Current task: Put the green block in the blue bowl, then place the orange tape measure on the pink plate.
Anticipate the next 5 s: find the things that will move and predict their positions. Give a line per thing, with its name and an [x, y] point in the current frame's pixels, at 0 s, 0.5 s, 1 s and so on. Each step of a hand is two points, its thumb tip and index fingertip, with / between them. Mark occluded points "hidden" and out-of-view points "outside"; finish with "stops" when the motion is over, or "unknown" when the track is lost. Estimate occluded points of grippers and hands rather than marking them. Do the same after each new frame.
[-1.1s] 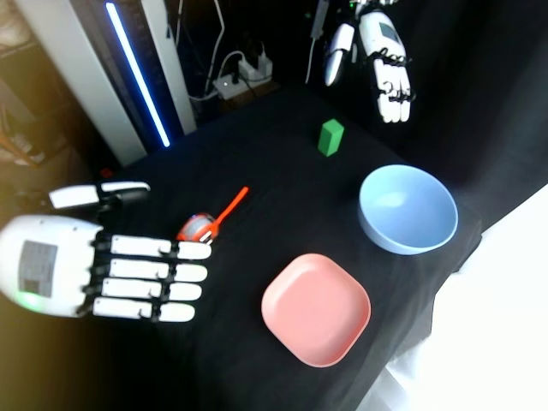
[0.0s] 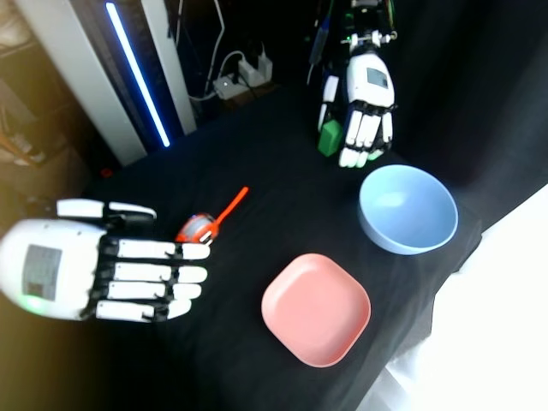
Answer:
green block: [330, 137] [340, 113] [350, 88] [397, 167] [387, 204] [395, 217] [398, 222] stops
pink plate: [316, 310] [316, 310] [316, 310] [316, 310] [316, 310] [316, 310] [316, 310] [316, 310] [312, 307] [306, 303] [305, 303]
left robot hand: [155, 215]/[208, 252] [157, 218]/[209, 253] [158, 221]/[211, 255] [163, 223]/[213, 258] [166, 225]/[215, 260] [166, 216]/[219, 252] [168, 209]/[223, 242] [172, 203]/[229, 231] [178, 207]/[230, 228] [185, 216]/[227, 231] [183, 225]/[223, 240]
right robot hand: [320, 129]/[343, 164] [331, 104]/[348, 136] [341, 79]/[353, 108] [381, 169]/[407, 193] [370, 199]/[400, 231] [343, 163]/[389, 198] [321, 135]/[374, 168] [303, 111]/[356, 141] [296, 102]/[348, 132] [296, 104]/[346, 134] [295, 107]/[345, 139]

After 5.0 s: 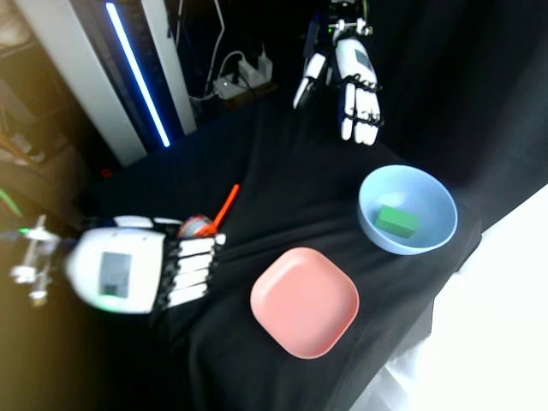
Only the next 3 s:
orange tape measure: [197, 232] [191, 229] [224, 241] [278, 262] [291, 281] [313, 289] [325, 314]
left robot hand: [183, 225]/[223, 240] [175, 223]/[220, 239] [207, 235]/[253, 254] [262, 257]/[307, 278] [281, 275]/[325, 301] [291, 212]/[396, 263] [158, 151]/[216, 205]
right robot hand: [295, 107]/[345, 139] [295, 107]/[344, 140] [295, 107]/[344, 140] [295, 108]/[343, 140] [294, 109]/[342, 141] [295, 107]/[342, 137] [298, 80]/[360, 98]

